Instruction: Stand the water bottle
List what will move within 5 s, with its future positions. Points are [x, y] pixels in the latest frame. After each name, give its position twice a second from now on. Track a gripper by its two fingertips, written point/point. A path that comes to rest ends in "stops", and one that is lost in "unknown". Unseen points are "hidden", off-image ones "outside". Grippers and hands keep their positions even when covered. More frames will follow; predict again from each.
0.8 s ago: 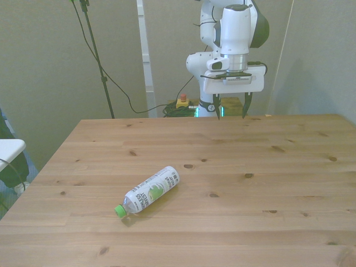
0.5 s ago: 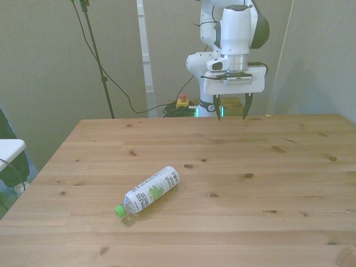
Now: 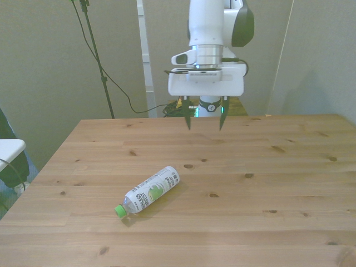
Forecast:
water bottle with green cap: [150, 191] [150, 191] [150, 191] [150, 191] [150, 191] [150, 191] [150, 190] [150, 188] [155, 192] [167, 202] [195, 203]
robot gripper: [190, 130]/[220, 131] [148, 149]/[180, 156] [118, 174]/[146, 186] [109, 190]/[134, 205] [109, 199]/[133, 215] [109, 209]/[132, 225] [114, 210]/[131, 223] [119, 212]/[130, 221] [126, 216]/[139, 223] [144, 213]/[160, 218] [182, 191]/[202, 194]

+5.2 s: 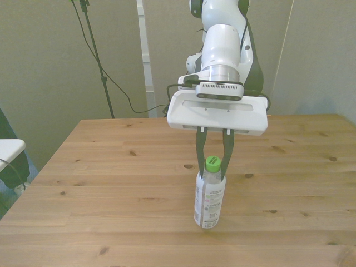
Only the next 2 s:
water bottle with green cap: [210, 194] [219, 172] [215, 174] [212, 176] [209, 178]
robot gripper: [202, 179]/[222, 181] [213, 156]/[230, 157] [209, 157]/[226, 159] [204, 159]/[222, 161] [201, 162]/[218, 164]

